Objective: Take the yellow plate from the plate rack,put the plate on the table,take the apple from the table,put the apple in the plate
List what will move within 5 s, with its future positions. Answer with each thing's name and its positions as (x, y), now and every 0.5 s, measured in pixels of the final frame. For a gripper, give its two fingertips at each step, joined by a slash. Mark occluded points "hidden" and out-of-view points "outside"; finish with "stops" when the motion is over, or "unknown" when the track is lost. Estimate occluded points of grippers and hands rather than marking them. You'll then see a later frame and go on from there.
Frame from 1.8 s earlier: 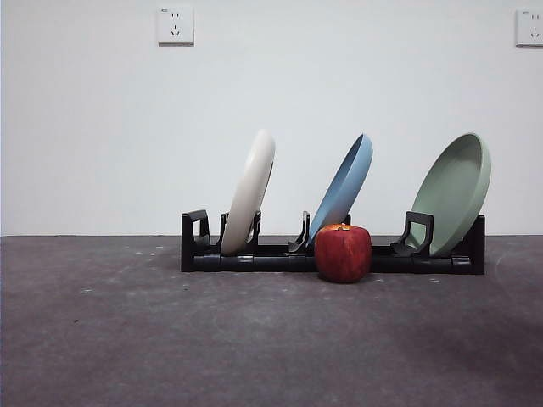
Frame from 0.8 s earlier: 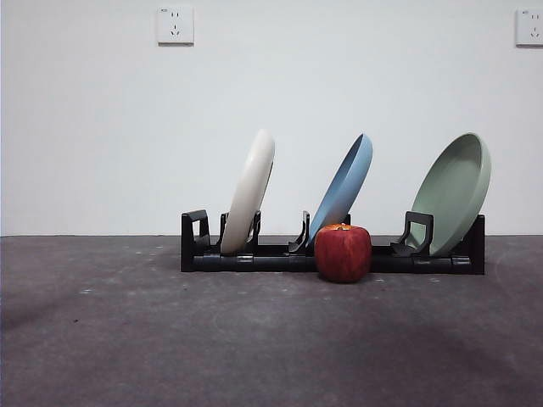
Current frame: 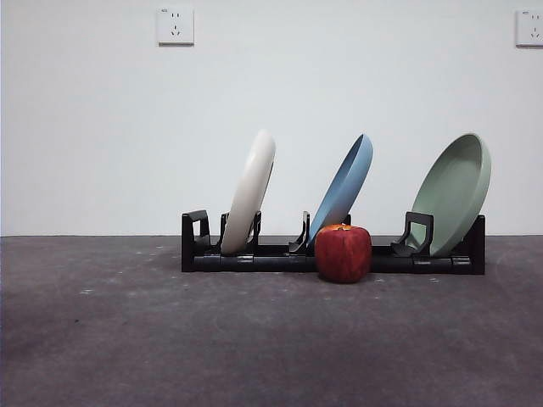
cream white plate: (249, 192) (249, 192) (249, 192) (249, 192) (249, 192) (249, 194) (249, 150) (220, 102) (229, 140) (246, 261) (262, 312)
left gripper: outside outside (48, 23)/(89, 0) (193, 74)/(240, 28) (237, 139)/(279, 112) (256, 156)/(279, 151) (252, 104)/(267, 104) (244, 61)/(254, 65) (276, 114)/(283, 123) (304, 260)/(310, 277) (337, 340)/(347, 371)

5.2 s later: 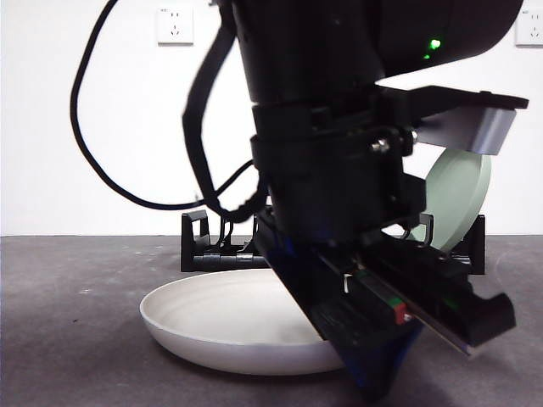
red apple: hidden (343, 253) (343, 253) (343, 253) (343, 253) (344, 253) (341, 236) (330, 214) (313, 252) (294, 282) (299, 291)
left gripper: (361, 360)/(373, 399) (372, 20)/(325, 28) outside outside outside outside outside outside outside outside outside
right gripper: outside outside (353, 134)/(426, 160) (318, 206)/(386, 220) (304, 235)/(369, 241) (312, 244)/(370, 248) (312, 223)/(365, 228) (297, 200)/(358, 204) (273, 239)/(342, 236) (252, 269)/(323, 259) (241, 234)/(321, 243)

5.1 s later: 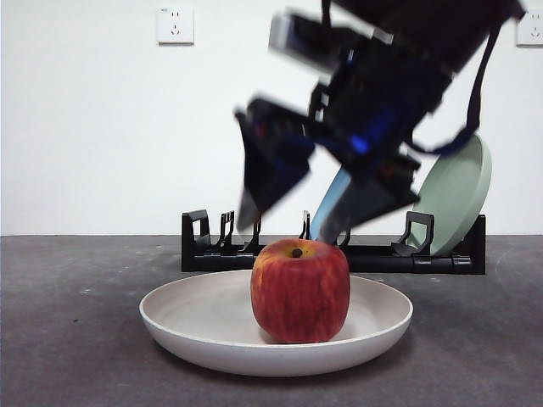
right gripper: (240, 229)/(321, 240) (321, 91)/(392, 135) (450, 0)/(490, 77) outside outside outside outside outside outside outside outside

